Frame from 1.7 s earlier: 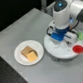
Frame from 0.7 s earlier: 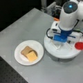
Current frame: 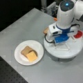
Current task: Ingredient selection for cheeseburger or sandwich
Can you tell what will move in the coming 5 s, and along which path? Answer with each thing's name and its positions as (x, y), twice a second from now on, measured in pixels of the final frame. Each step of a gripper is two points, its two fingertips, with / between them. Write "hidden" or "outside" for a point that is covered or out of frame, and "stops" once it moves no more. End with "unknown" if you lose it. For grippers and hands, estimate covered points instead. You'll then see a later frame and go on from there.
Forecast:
red tomato slice: (78, 34) (77, 34) (77, 33) stops
gripper: (56, 41)/(67, 39) (56, 42)/(66, 38) (56, 41)/(66, 37) (56, 33)/(68, 30) (56, 28)/(69, 28) (52, 23)/(64, 26) (46, 20)/(56, 23) (42, 22)/(50, 23) (42, 26)/(49, 25) (44, 29)/(49, 26) (44, 31)/(49, 27)

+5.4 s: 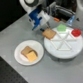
brown bread slice: (49, 33) (49, 33) (49, 33) (49, 33) (49, 33) (48, 33) (47, 33) (43, 33) (38, 32) (34, 33) (31, 35)
gripper: (45, 32)/(49, 28) (45, 32)/(50, 29) (45, 33)/(50, 30) (46, 32)/(49, 31) (46, 32)/(47, 31) (46, 32)/(47, 31) (45, 31)/(46, 31) (43, 31)/(44, 30) (37, 29)/(37, 29) (30, 31)/(31, 30) (29, 33)/(30, 32)

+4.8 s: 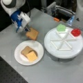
brown bread slice: (32, 34) (30, 36) (27, 45) (27, 47) (27, 50) (28, 50) (28, 49) (31, 51) (35, 55) stops
gripper: (29, 32)/(30, 31) (26, 35)/(27, 34) (24, 44)/(25, 43) (24, 46)/(24, 46) (24, 49)/(25, 48) (24, 48)/(25, 47) (25, 47)/(26, 47) (25, 48)/(26, 47) (25, 48)/(26, 47) (24, 48)/(27, 46) (22, 41)/(26, 40)

